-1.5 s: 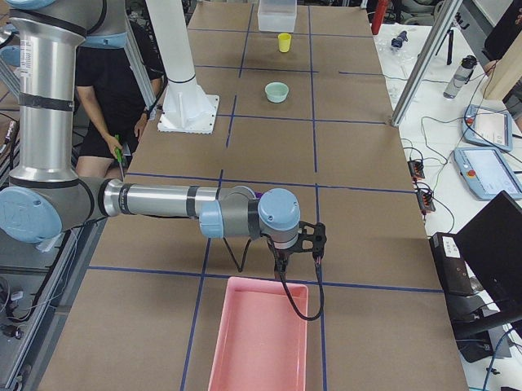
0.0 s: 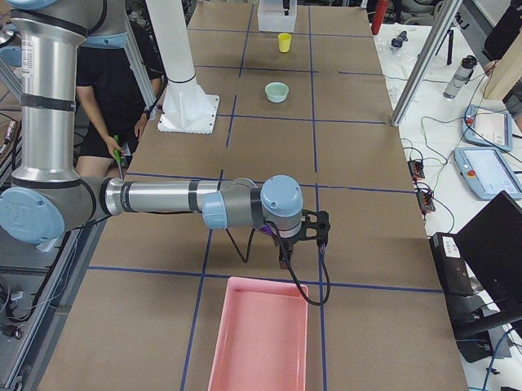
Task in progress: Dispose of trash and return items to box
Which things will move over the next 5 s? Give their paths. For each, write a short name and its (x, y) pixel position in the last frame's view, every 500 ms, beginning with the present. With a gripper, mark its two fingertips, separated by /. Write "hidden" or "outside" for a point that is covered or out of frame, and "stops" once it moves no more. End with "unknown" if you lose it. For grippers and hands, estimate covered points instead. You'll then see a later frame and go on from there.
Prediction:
yellow cup: (285, 42) (285, 42) (285, 42) (285, 42) (285, 42) (284, 42) (282, 37) (282, 27) hidden hidden hidden
robot's left gripper: (288, 11)/(287, 16) (285, 21)/(284, 26) (286, 27)/(285, 33) (287, 32)/(287, 38) (286, 37)/(285, 42) (285, 40)/(285, 41) (281, 37)/(281, 37) (282, 25)/(282, 25) (291, 10)/(291, 10) outside outside
robot's right gripper: (290, 233)/(288, 262) (291, 230)/(289, 259) (293, 225)/(292, 254) (294, 223)/(293, 252) (294, 222)/(293, 252) (293, 222)/(293, 251) (293, 218)/(293, 246) (294, 212)/(293, 237) (290, 200)/(287, 224) (279, 190)/(277, 211) (264, 191)/(263, 211)

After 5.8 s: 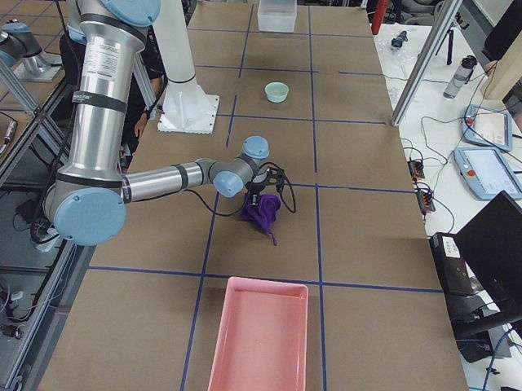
purple cloth: (261, 213) (267, 197) (274, 180) (288, 163) (299, 155) (309, 147) (316, 145) (319, 148) (317, 169) (313, 204) (295, 248)
yellow cup: hidden hidden hidden (285, 0) (282, 6) (279, 12) (277, 16) stops
robot's left gripper: outside outside outside outside (280, 1)/(280, 1) (279, 9)/(279, 10) (278, 13)/(278, 13) (281, 12)/(279, 14) outside/(285, 6) outside outside/(305, 1)
robot's right gripper: (256, 197)/(255, 210) (258, 195)/(258, 197) (271, 169)/(271, 170) (283, 151)/(283, 152) (296, 134)/(296, 135) (305, 128)/(305, 130) (309, 130)/(309, 131) (311, 131)/(311, 133) (311, 142)/(311, 143) (305, 188)/(305, 189) (282, 266)/(282, 267)

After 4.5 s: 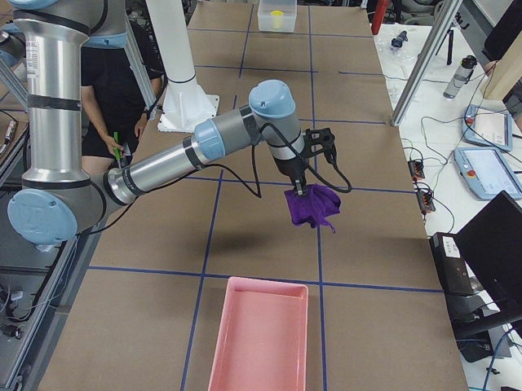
purple cloth: (312, 206) (293, 251) (274, 297) (260, 331) stops
pale green bowl: hidden hidden hidden (277, 92) (277, 92) (277, 92) (277, 92) (277, 92) (279, 83) (283, 71) (295, 49)
robot's left gripper: outside outside/(305, 3) (303, 20)/(303, 26) (295, 39)/(297, 45) (285, 52)/(288, 58) (277, 70)/(280, 76) (274, 80)/(277, 88) (274, 85)/(276, 91) (274, 86)/(274, 86) (282, 66)/(282, 66) (298, 47)/(298, 47)
robot's right gripper: (304, 193)/(304, 195) (280, 270)/(280, 272) (258, 311)/(258, 313) (261, 307)/(262, 323) (272, 275)/(278, 307) (283, 248)/(286, 278) (286, 232)/(287, 261) (286, 231)/(287, 260) (286, 231)/(287, 260) (285, 231)/(286, 260) (283, 235)/(284, 264)

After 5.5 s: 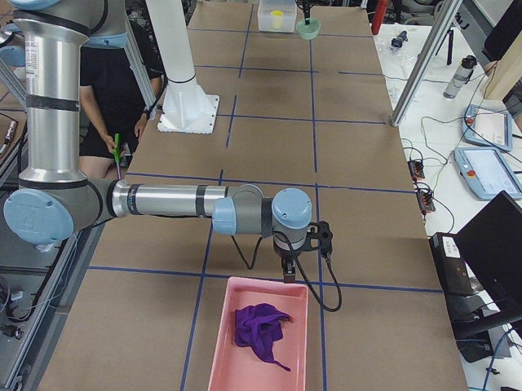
pale green bowl: (308, 29) (296, 19) (285, 9) (277, 2) (277, 3) (278, 10) stops
robot's left gripper: (308, 25)/(308, 25) (309, 7)/(309, 7) outside outside outside outside outside outside outside stops

